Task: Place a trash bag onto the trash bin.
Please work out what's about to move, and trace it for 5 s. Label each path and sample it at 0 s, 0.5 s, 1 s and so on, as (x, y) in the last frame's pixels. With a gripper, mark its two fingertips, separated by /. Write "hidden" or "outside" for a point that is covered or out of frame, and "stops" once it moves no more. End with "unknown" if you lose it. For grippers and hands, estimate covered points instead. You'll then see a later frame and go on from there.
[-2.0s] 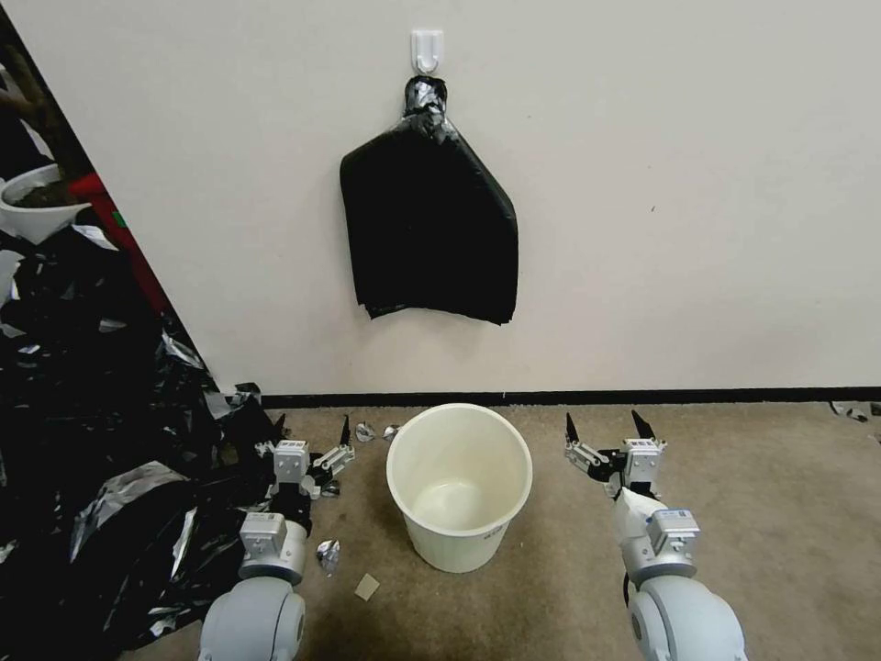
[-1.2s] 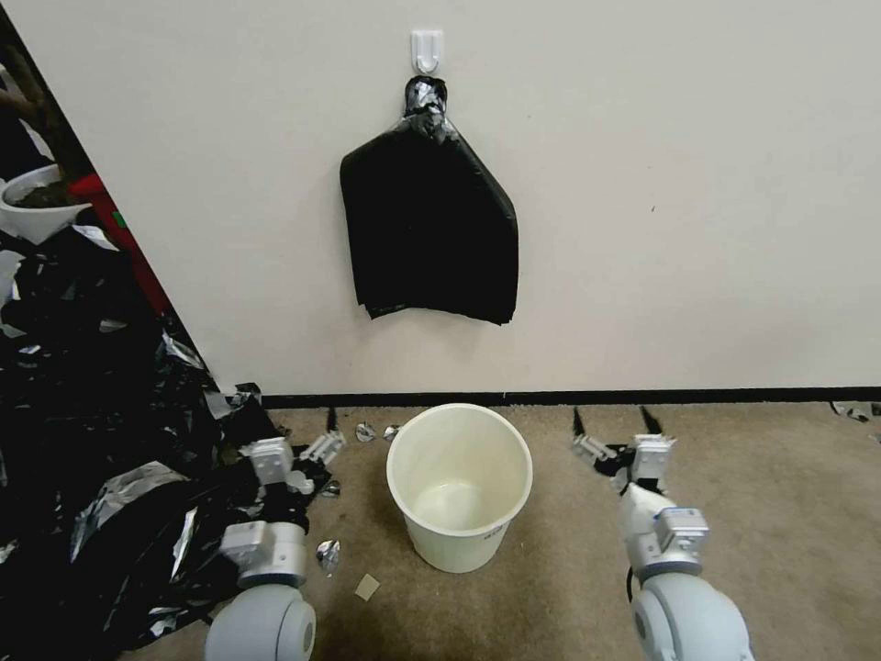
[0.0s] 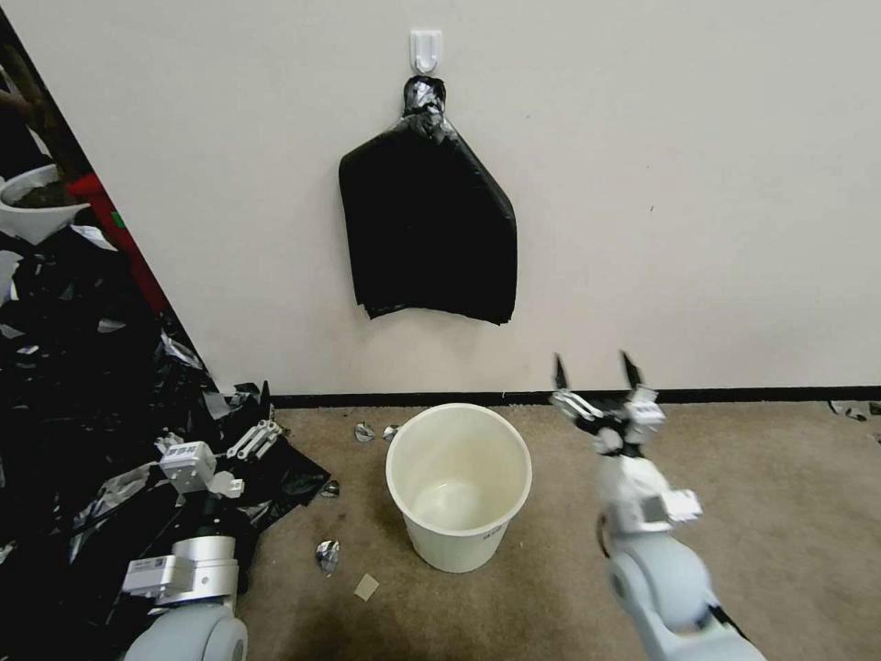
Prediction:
robot's left gripper: (191, 396)/(268, 386) (220, 399)/(293, 391) (213, 402)/(287, 392) (182, 405)/(261, 394) (182, 401)/(261, 391) (180, 403)/(259, 394) (185, 408)/(263, 399) (191, 413)/(269, 404) (194, 416)/(271, 406) (192, 409)/(267, 401) (199, 374)/(270, 366)
robot's right gripper: (610, 350)/(549, 352) (547, 310)/(495, 315) (487, 280)/(442, 277) (419, 150)/(372, 133) (432, 154)/(388, 137) (433, 125)/(397, 109) (435, 110)/(420, 101) (429, 108)/(429, 108) (420, 176)/(420, 176) (441, 261)/(440, 261) (434, 312)/(434, 312)

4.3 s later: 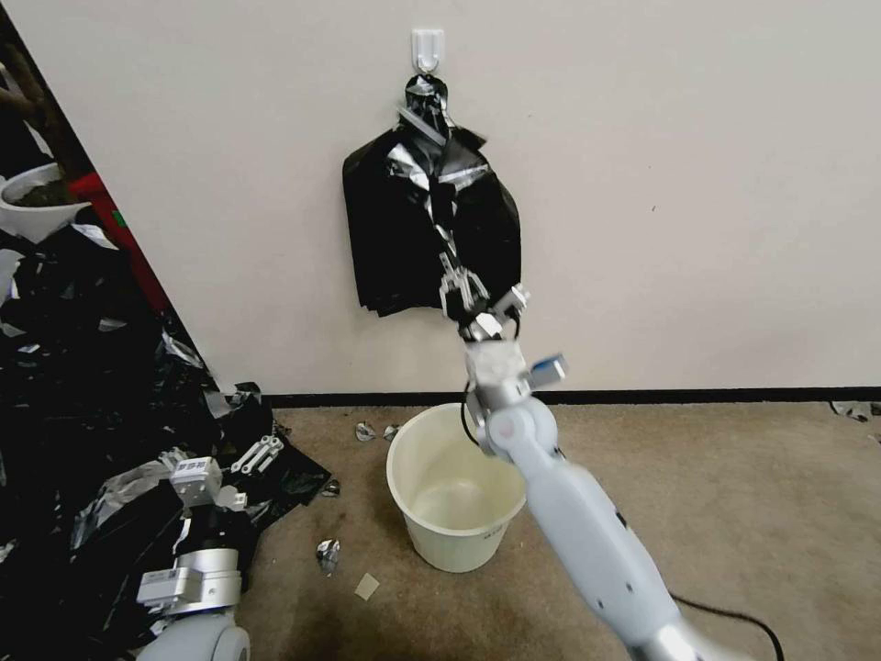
robot's left gripper: (193, 411)/(269, 402) (194, 397)/(266, 388) (196, 371)/(268, 365) (199, 374)/(270, 366) (194, 376)/(267, 368) (195, 378)/(267, 370) (195, 376)/(267, 368) (191, 315)/(260, 309) (287, 186)/(351, 225) (357, 167)/(403, 221) (385, 187)/(417, 240)
robot's right gripper: (437, 233)/(437, 233) (432, 316)/(432, 316) (457, 297)/(452, 299) (530, 291)/(490, 302) (481, 212)/(419, 252) (454, 193)/(404, 235) (451, 203)/(430, 223) (471, 221)/(470, 221) (472, 215)/(472, 215) (462, 225)/(461, 225) (460, 225)/(460, 225)

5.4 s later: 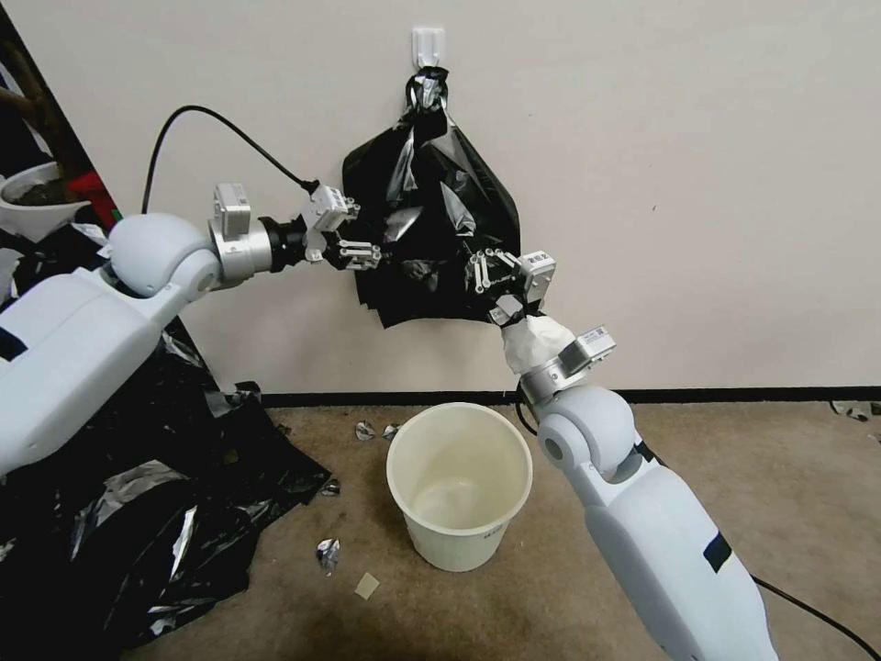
black trash bag: (434, 220) (428, 221) (423, 234) (436, 285) (453, 344) (449, 353) (451, 396) (454, 439) (455, 456) (450, 468) (446, 480)
robot's left gripper: (393, 212)/(410, 245) (380, 220)/(383, 225) (355, 227)/(356, 227) (367, 286)/(367, 286) (401, 322)/(401, 322) (405, 315)/(405, 315) (414, 360)/(415, 360) (423, 427)/(423, 427) (415, 449)/(415, 449) (397, 500)/(398, 500) (394, 505)/(395, 505)
robot's right gripper: (459, 221)/(459, 222) (464, 223)/(464, 223) (493, 274)/(493, 274) (508, 306)/(508, 306) (525, 331)/(524, 331) (528, 325)/(528, 325) (527, 353)/(527, 353) (512, 422)/(511, 422) (529, 444)/(528, 444) (533, 500)/(532, 500) (528, 491)/(528, 491)

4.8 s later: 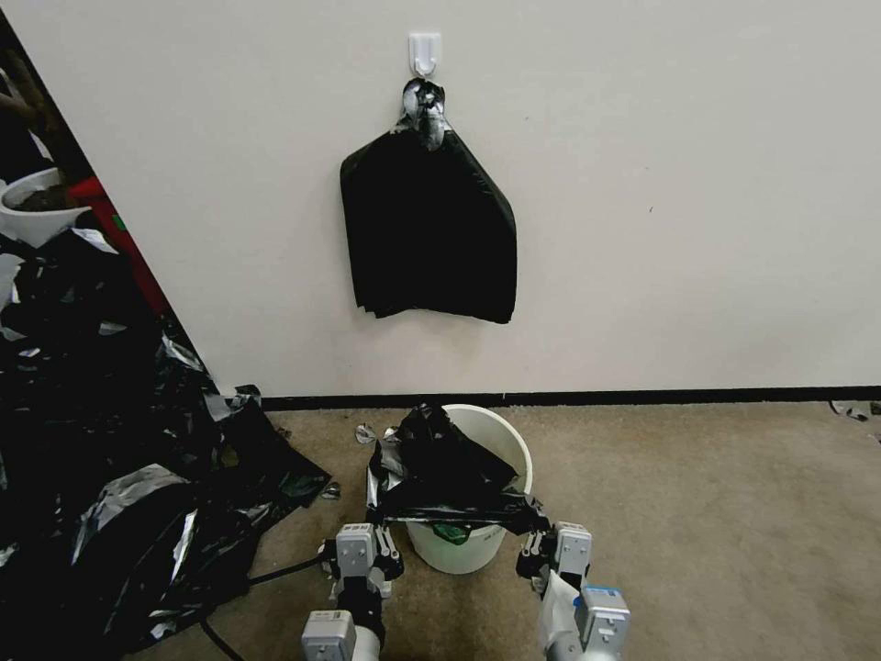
black trash bag: (445, 479) (448, 480) (443, 494) (444, 504) (445, 510) (446, 511) (447, 511) (446, 512) (444, 514) (443, 515) (431, 501)
robot's left gripper: (383, 505)/(383, 504) (403, 500)/(403, 500) (396, 522)/(396, 522) (397, 553)/(397, 553) (392, 561)/(393, 561) (394, 546)/(395, 546) (372, 553)/(389, 557) (367, 518)/(421, 532) (308, 436)/(375, 437) (271, 415)/(338, 405) (273, 417)/(340, 408)
robot's right gripper: (534, 509)/(533, 509) (519, 467)/(519, 467) (508, 510)/(507, 510) (533, 515)/(533, 515) (530, 519)/(530, 519) (530, 511)/(530, 511) (546, 534)/(520, 543) (558, 474)/(496, 495) (524, 415)/(480, 435) (510, 415)/(480, 433) (498, 411)/(488, 415)

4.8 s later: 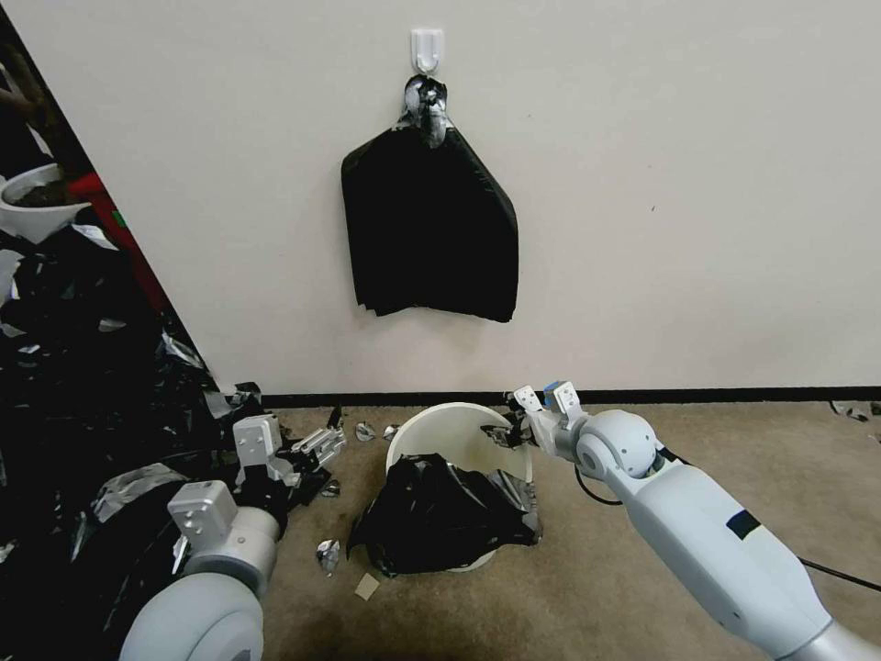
black trash bag: (443, 515) (412, 479) (446, 438) (448, 439) (449, 440) (450, 440) (449, 440) (449, 439) (449, 439) (456, 438) (457, 439)
white trash bin: (458, 486) (452, 468) (493, 457) stops
robot's left gripper: (273, 417)/(340, 407) (274, 416)/(341, 407) (282, 417)/(348, 408) (269, 419)/(335, 409) (228, 421)/(289, 405) (231, 421)/(290, 404) (249, 418)/(306, 402) (249, 422)/(305, 406) (248, 425)/(305, 409) (293, 412)/(344, 398) (387, 420)/(432, 411)
robot's right gripper: (500, 418)/(482, 428) (512, 421)/(508, 421) (557, 448)/(554, 446) (585, 425)/(558, 416) (489, 425)/(445, 429) (472, 429)/(457, 430) (477, 417)/(477, 417) (484, 409)/(458, 411) (487, 418)/(440, 421) (486, 420)/(470, 421) (489, 424)/(489, 424)

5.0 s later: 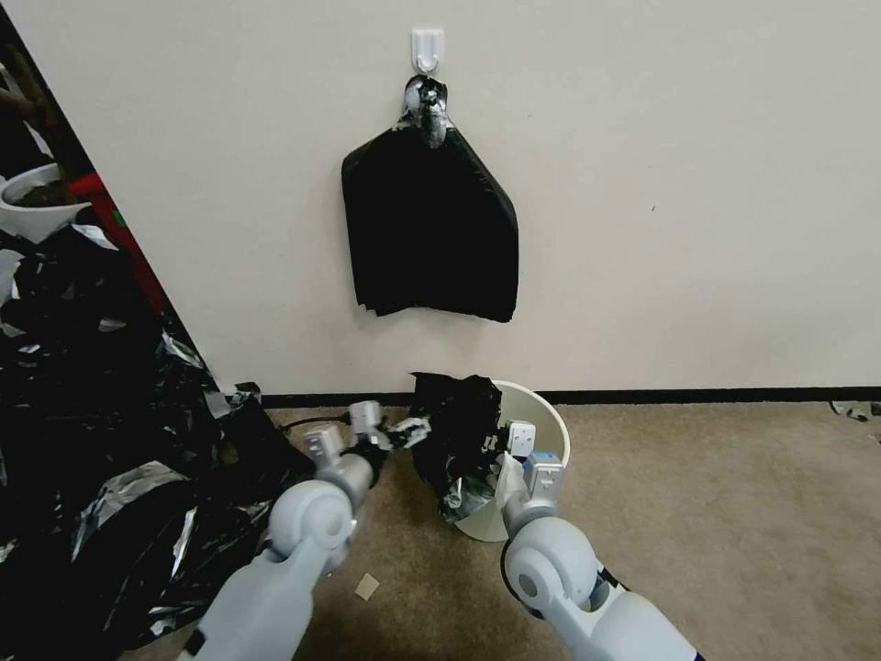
black trash bag: (457, 439) (460, 437) (463, 435) (465, 432) (472, 408) (470, 411) (460, 415) (452, 410) (453, 400) (455, 394) (454, 406)
white trash bin: (498, 460) (492, 465) (486, 469) (480, 474) (469, 467) (465, 434) (458, 414) (449, 410) (450, 400) (450, 395) (454, 404)
robot's left gripper: (387, 420)/(432, 411) (425, 441)/(472, 434) (434, 452)/(459, 448) (426, 455)/(427, 455) (424, 428)/(425, 428) (418, 375)/(420, 375) (399, 375)/(400, 375) (393, 380)/(394, 380) stops
robot's right gripper: (489, 424)/(489, 424) (491, 421)/(491, 421) (494, 414)/(494, 414) (519, 405)/(519, 405) (551, 394)/(551, 394) (506, 491)/(506, 491) (490, 495)/(478, 496) (513, 495)/(471, 518) (513, 452)/(465, 496) (500, 454)/(475, 472) (444, 481)/(444, 481)

